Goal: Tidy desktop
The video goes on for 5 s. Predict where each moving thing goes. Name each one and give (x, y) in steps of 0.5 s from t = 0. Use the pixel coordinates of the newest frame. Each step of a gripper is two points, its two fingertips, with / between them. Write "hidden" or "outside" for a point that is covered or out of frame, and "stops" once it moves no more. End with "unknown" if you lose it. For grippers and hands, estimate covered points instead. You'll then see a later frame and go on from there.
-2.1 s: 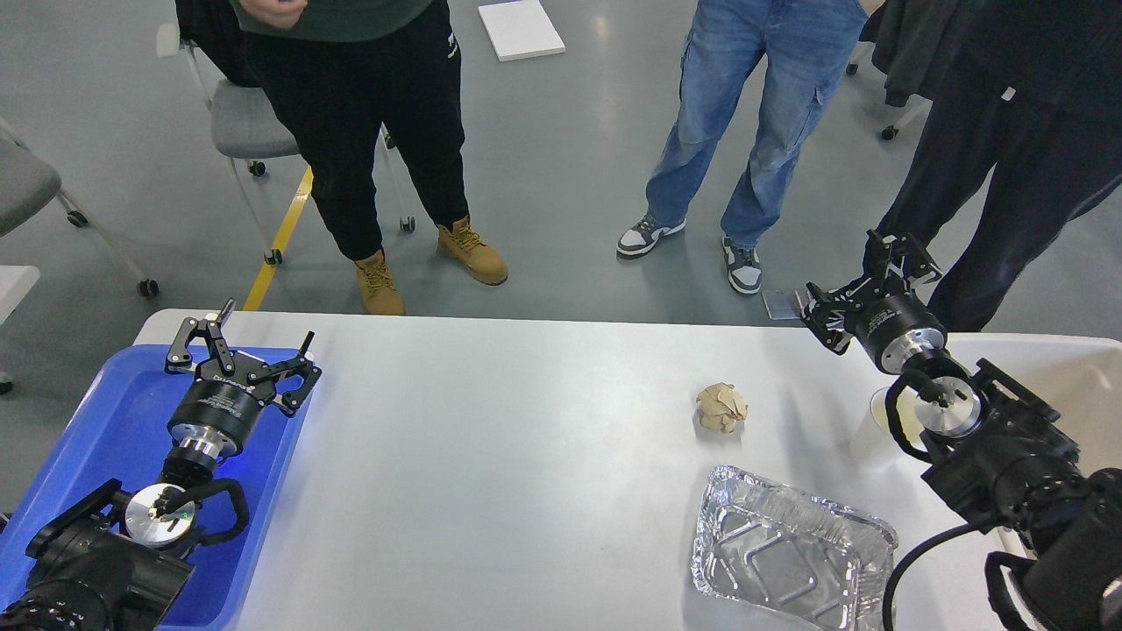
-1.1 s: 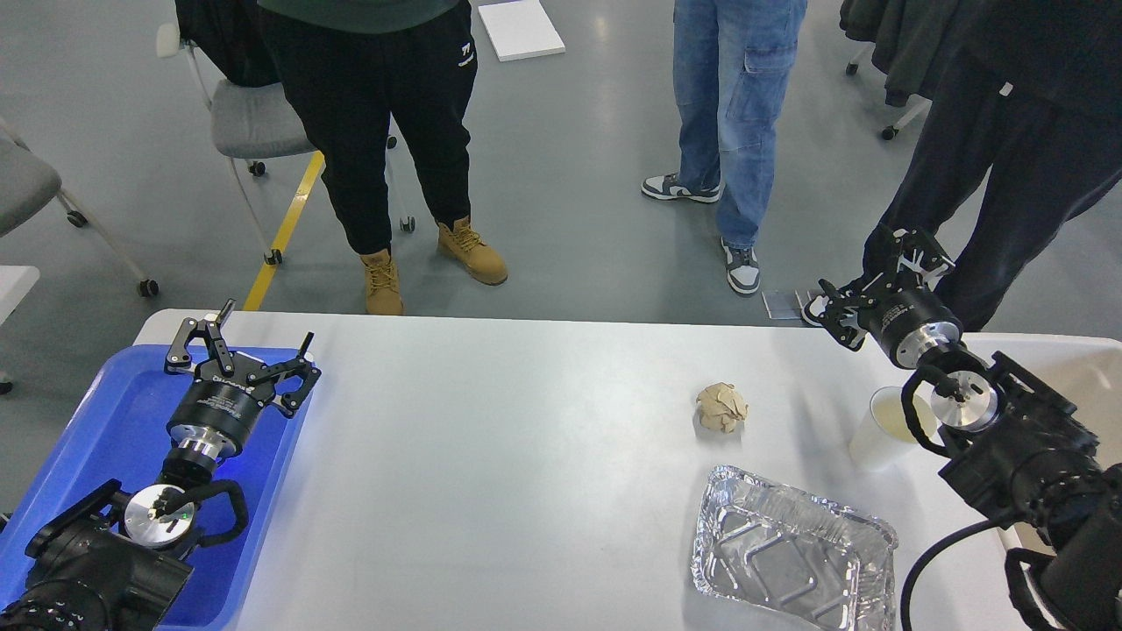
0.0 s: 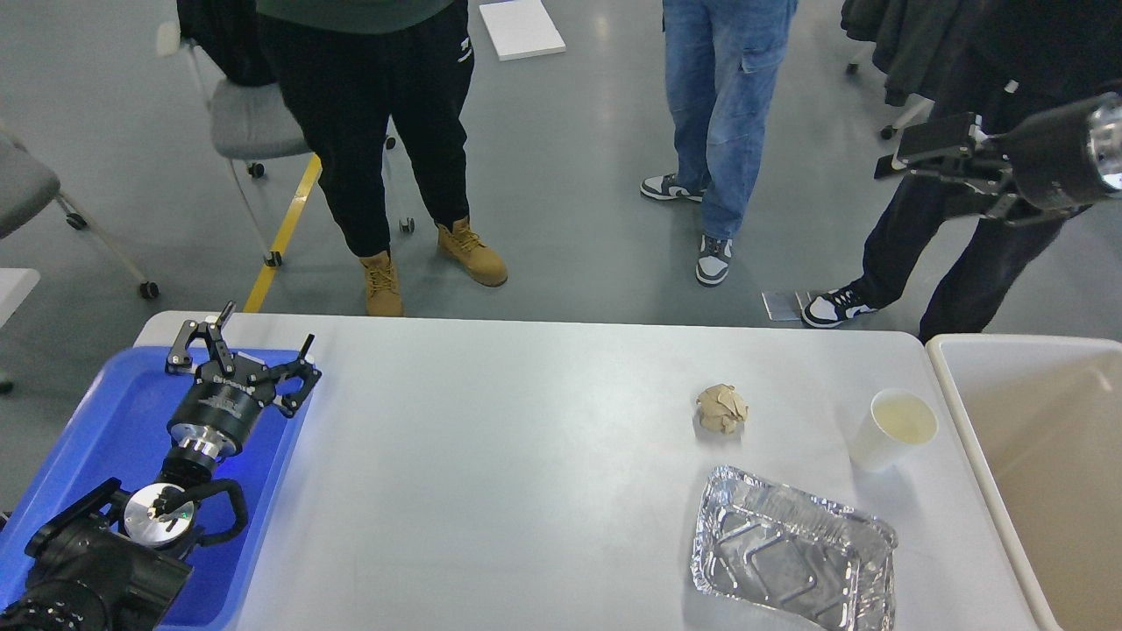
robot's right gripper: (875, 152)/(935, 188) (832, 229)/(909, 225) (772, 298)/(850, 266) (767, 341)/(848, 303) (871, 335)/(970, 309) (905, 346)/(1014, 335) (900, 349)/(1009, 340) (874, 342)/(977, 333) (841, 324)/(927, 311) (859, 358)/(936, 338) (875, 392)/(948, 373)

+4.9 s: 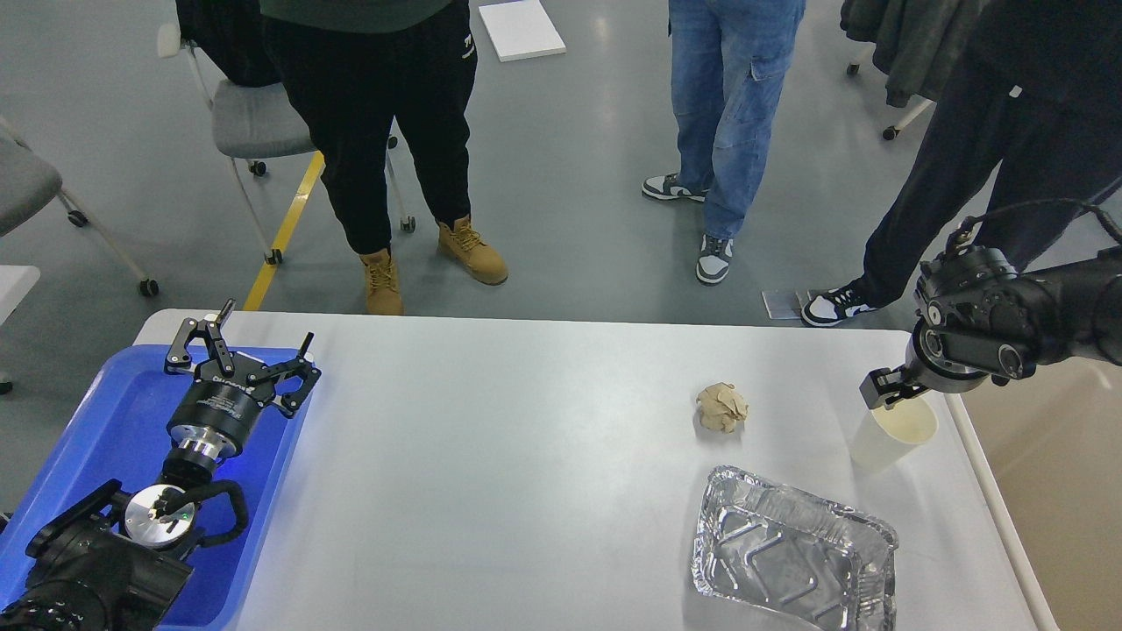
white paper cup: (892, 429) (892, 429) (892, 429) (890, 428) (885, 426) (919, 394) (976, 292) (1075, 226) hidden hidden hidden
robot's right gripper: (873, 389)/(947, 369) (896, 398)/(965, 385) (890, 406)/(943, 402) (910, 407)/(910, 407) (898, 408)/(898, 408) (930, 373)/(930, 373) (986, 274)/(986, 274) (1120, 192)/(1120, 192) outside outside outside

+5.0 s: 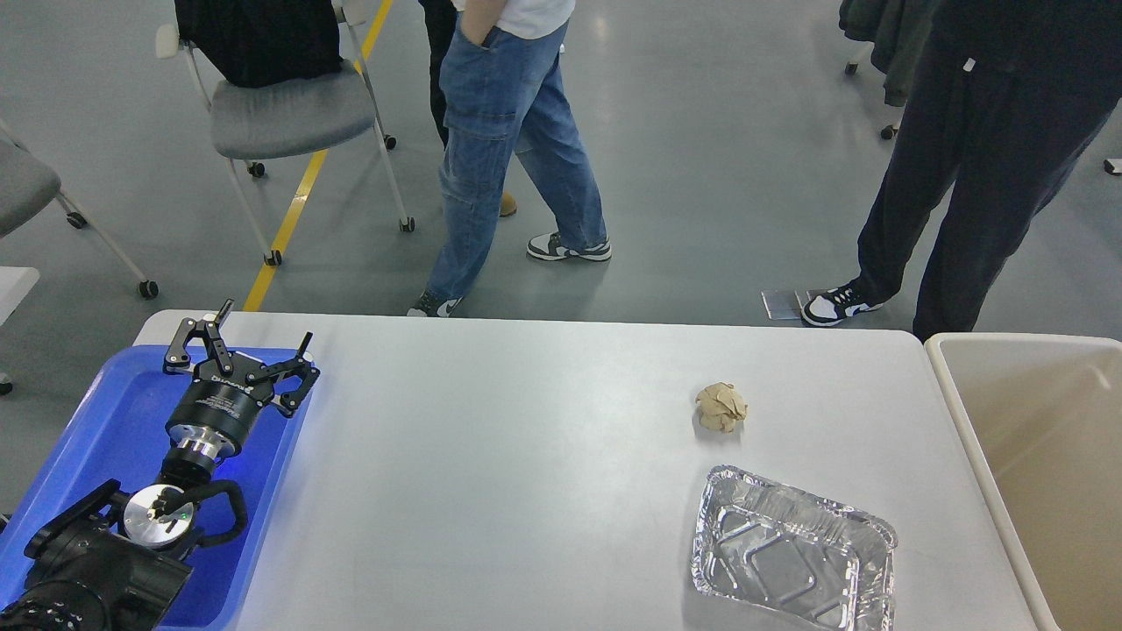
robot's right gripper: outside outside outside/(1116, 537) outside (1102, 180)/(1068, 255) (1074, 109)/(1060, 194) (1073, 139)/outside (984, 77)/(1086, 80) (950, 83)/(1061, 75) (931, 205)/(1035, 200) (867, 316)/(964, 292)

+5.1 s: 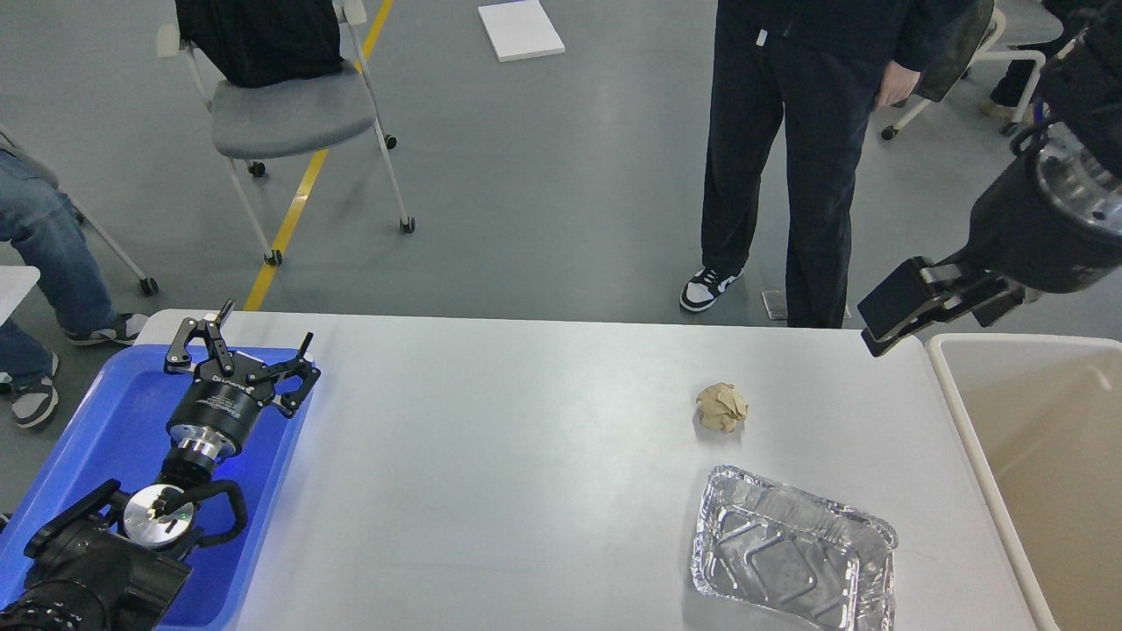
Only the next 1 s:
robot's right gripper: (847, 327)/(943, 305) (844, 353)/(941, 349) (853, 357)/(951, 361)

